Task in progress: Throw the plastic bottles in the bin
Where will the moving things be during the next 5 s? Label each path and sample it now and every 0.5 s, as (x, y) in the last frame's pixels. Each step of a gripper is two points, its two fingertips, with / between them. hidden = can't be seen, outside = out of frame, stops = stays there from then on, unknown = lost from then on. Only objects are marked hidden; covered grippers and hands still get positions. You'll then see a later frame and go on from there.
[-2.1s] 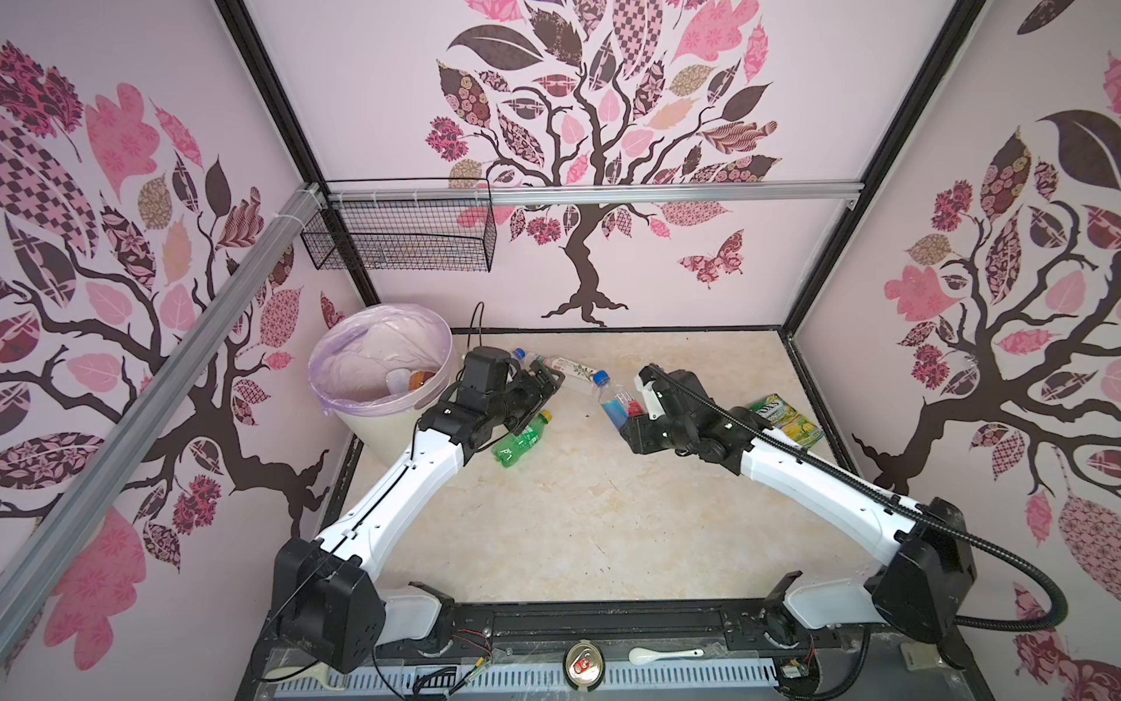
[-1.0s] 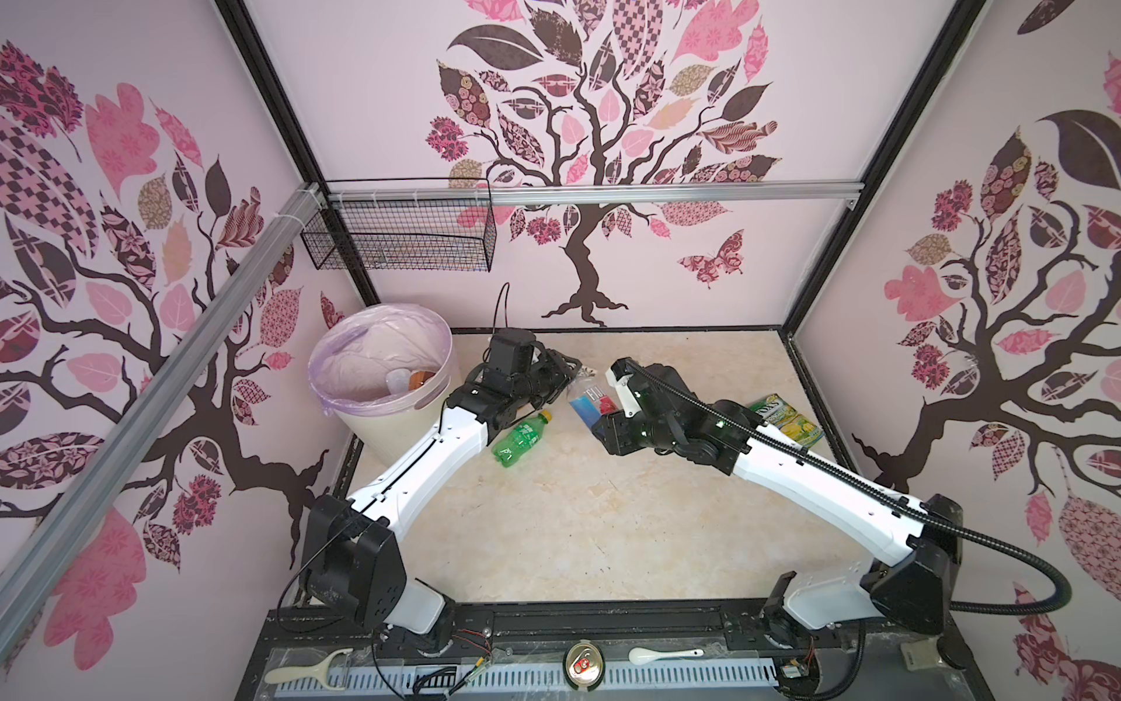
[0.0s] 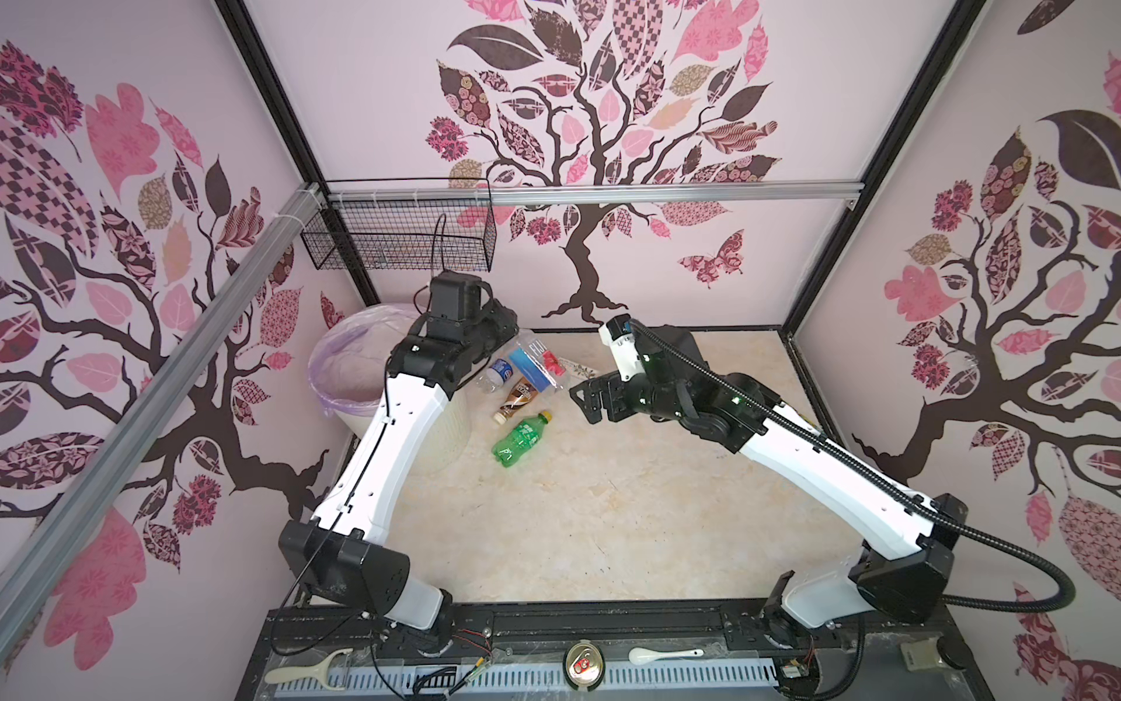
square water bottle with blue and red label: (531, 359) (422, 279) hidden (410, 375) hidden hidden hidden (410, 375) stops
green bottle with yellow cap: (520, 440) (520, 440) (520, 440) (520, 440) (520, 440) (520, 440) (520, 440) (520, 440) (522, 443) (534, 439) (540, 408)
robot's left gripper: (504, 324)/(515, 315) (361, 230)/(377, 219) (310, 233)/(328, 222) (333, 288)/(375, 246) (452, 291)/(497, 263) (518, 371)/(563, 362) (517, 418)/(559, 421) (501, 428)/(541, 432) (508, 439)/(543, 442) (522, 450)/(549, 450) (532, 426)/(557, 422)
robot's right gripper: (570, 393)/(612, 378) (536, 339)/(578, 327) (528, 352)/(569, 341) (529, 369)/(569, 359) (566, 381)/(606, 379) (614, 404)/(654, 407) (617, 413)/(657, 417) (602, 424)/(641, 425) (592, 415)/(630, 416) (595, 412)/(633, 414) (598, 408)/(636, 409)

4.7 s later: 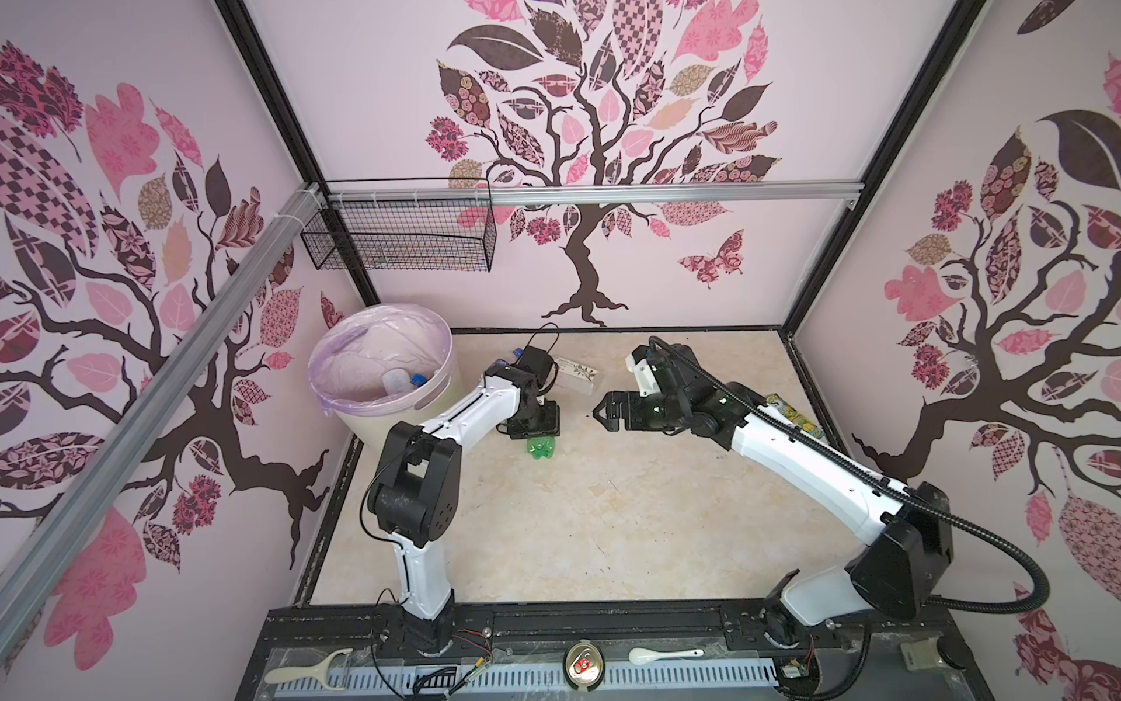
green bottle with yellow cap: (541, 433) (540, 386) (464, 259) (329, 190) (403, 356) hidden (401, 354) stops
robot's left gripper: (531, 435)/(556, 433) (529, 386)/(554, 380) (471, 274)/(499, 261) (333, 213)/(367, 192) (367, 303)/(403, 264) (466, 278)/(513, 256) (536, 333)/(580, 328) (515, 365)/(555, 360) (509, 374)/(546, 370) (513, 379)/(546, 374) (517, 383)/(548, 378)
robot's right gripper: (595, 413)/(633, 414) (597, 387)/(635, 387) (588, 305)/(623, 310) (586, 310)/(621, 315) (578, 316)/(612, 322) (580, 334)/(617, 339) (629, 342)/(666, 350) (626, 352)/(664, 359) (616, 357)/(655, 364) stops

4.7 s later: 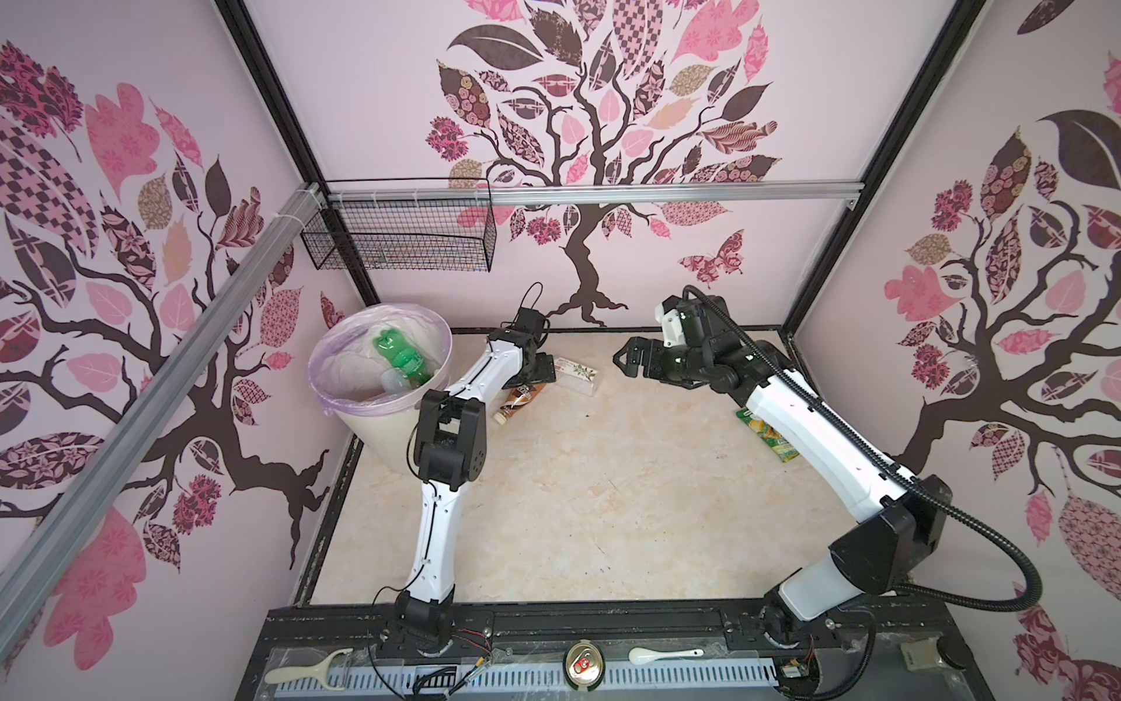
brown drink bottle: (522, 394) (527, 402) (532, 409) (539, 409) (536, 388) (515, 350) (434, 268) (384, 268) (408, 358) (405, 373) (405, 373)
robot's left gripper: (514, 381)/(546, 376) (517, 387)/(548, 382) (519, 406)/(547, 401) (529, 406)/(550, 402) (527, 391)/(548, 385) (514, 340)/(537, 331) (422, 254)/(451, 239) (319, 234)/(353, 214) (366, 308)/(411, 277) (427, 283)/(475, 260) (509, 324)/(553, 316)
robot's right gripper: (615, 358)/(653, 367) (617, 357)/(654, 367) (616, 355)/(652, 366) (614, 355)/(650, 366) (611, 353)/(645, 367) (591, 351)/(626, 359) (569, 342)/(605, 346) (569, 346)/(606, 349) (570, 353)/(607, 355) (571, 361)/(608, 364) (616, 353)/(652, 364)

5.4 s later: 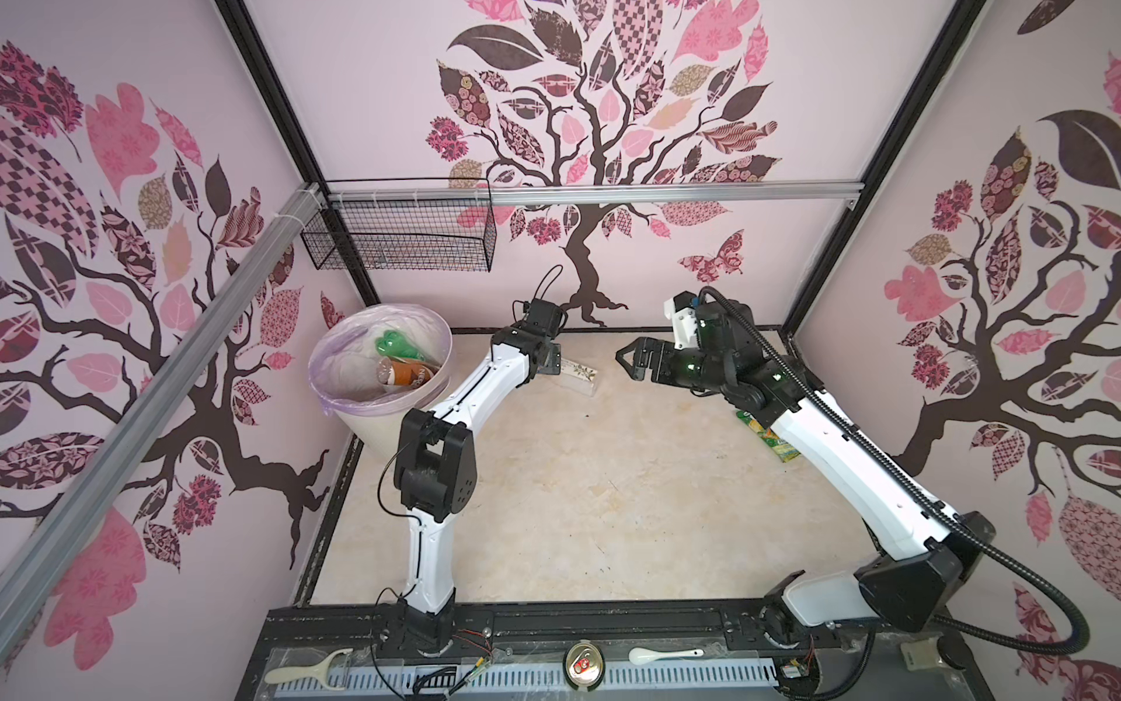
small water bottle with blue label and cap: hidden (503, 370) (503, 370) (503, 370) (503, 370) (504, 372) (504, 372) (501, 370) (495, 365) (470, 339) (399, 254)
robot's left gripper: (503, 357)/(543, 359) (469, 363)/(506, 365) (471, 361)/(508, 362) (480, 367)/(516, 365) (484, 371)/(518, 366) (493, 375)/(520, 371) (500, 379)/(520, 376) (502, 383)/(522, 379) (511, 384)/(533, 380) (467, 360)/(495, 354) (388, 257)/(422, 243)
robot's right gripper: (616, 356)/(654, 363) (597, 370)/(634, 377) (570, 371)/(608, 377) (567, 371)/(604, 377) (566, 370)/(603, 376) (566, 371)/(604, 375) (568, 373)/(605, 377) (576, 392)/(614, 397) (584, 383)/(621, 391) (562, 373)/(600, 376) (538, 342)/(578, 342)

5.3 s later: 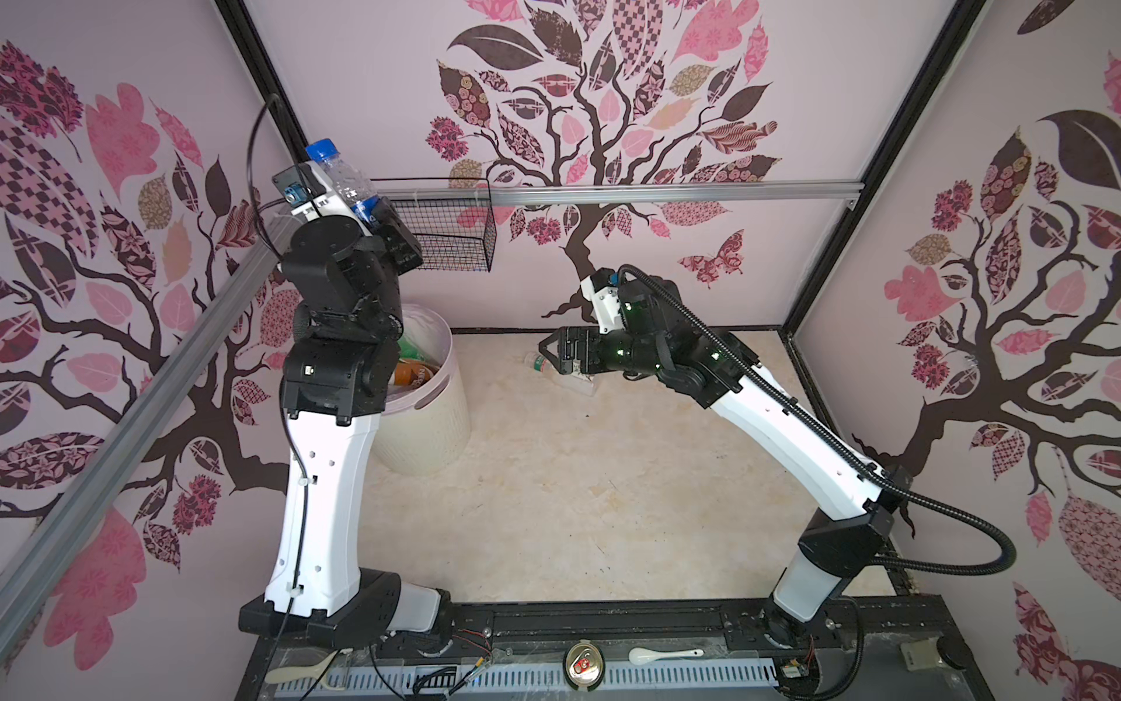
small water bottle with blue label and cap: (352, 195) (426, 342) (430, 346) stops
clear bottle with white label and green cap: (567, 372) (567, 372) (567, 372) (567, 372) (567, 372) (567, 372) (566, 372) (569, 368) (589, 354) (618, 382) (612, 395)
robot's left gripper: (352, 220)/(388, 202) (392, 320)/(436, 292) (444, 312)/(492, 290) (516, 381)/(557, 363) (531, 439)/(558, 407) (531, 445)/(548, 407) (521, 447)/(538, 407) (515, 448)/(532, 408) (515, 443)/(530, 403) (547, 403)/(565, 367) (562, 382)/(584, 349)
robot's right gripper: (539, 348)/(580, 345) (542, 359)/(583, 353) (553, 381)/(593, 377) (598, 356)/(638, 356) (585, 390)/(619, 377) (575, 385)/(605, 366) (567, 390)/(593, 371) (571, 389)/(589, 379) (588, 383)/(609, 376) (618, 411)/(641, 406) (617, 431)/(642, 424)

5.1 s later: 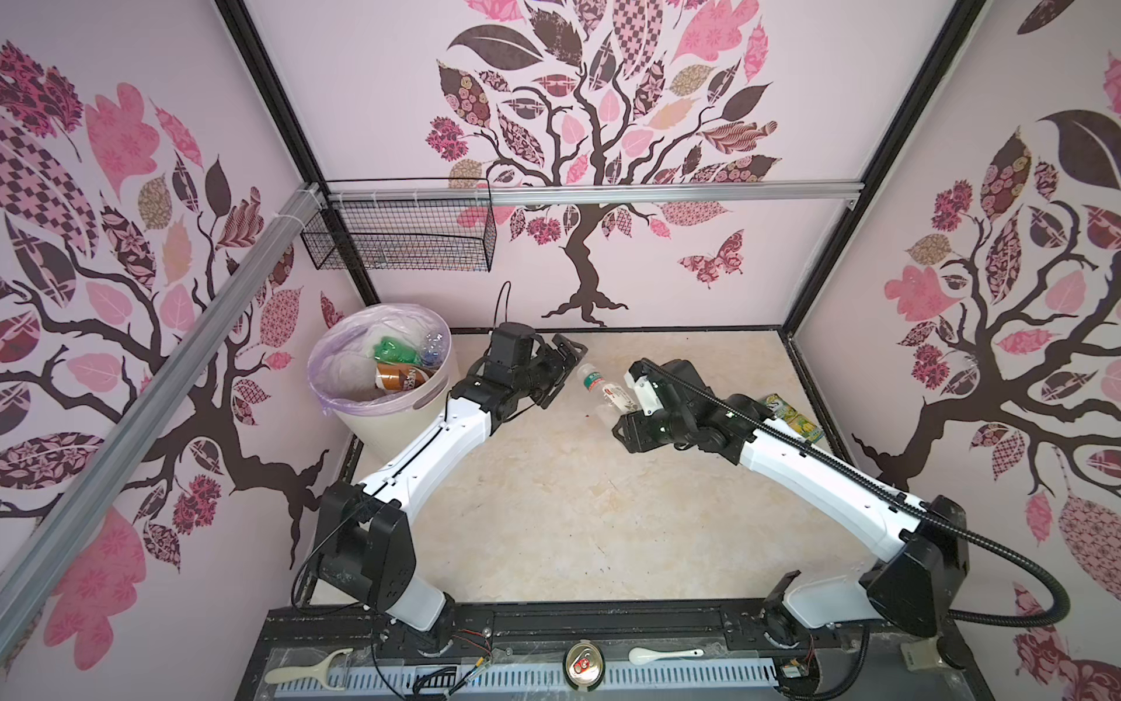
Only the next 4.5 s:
clear bottle with white label and green cap: (611, 398) (601, 393) (593, 394) (584, 396) (525, 354) (417, 282) (382, 286) (402, 344) hidden hidden
robot's left gripper: (563, 382)/(586, 350) (574, 380)/(592, 355) (577, 372)/(586, 358) (571, 373)/(582, 361) (497, 319)/(510, 306) (330, 224)/(348, 206) (280, 199)/(306, 184) (323, 288)/(369, 261) (363, 303)/(406, 270) (422, 349)/(463, 332)
robot's right gripper: (615, 432)/(639, 424) (602, 421)/(626, 414) (591, 424)/(617, 417) (585, 425)/(626, 413) (581, 382)/(623, 369) (557, 345)/(598, 333) (558, 361)/(597, 348) (566, 350)/(604, 344) (565, 357)/(603, 352) (573, 373)/(610, 367)

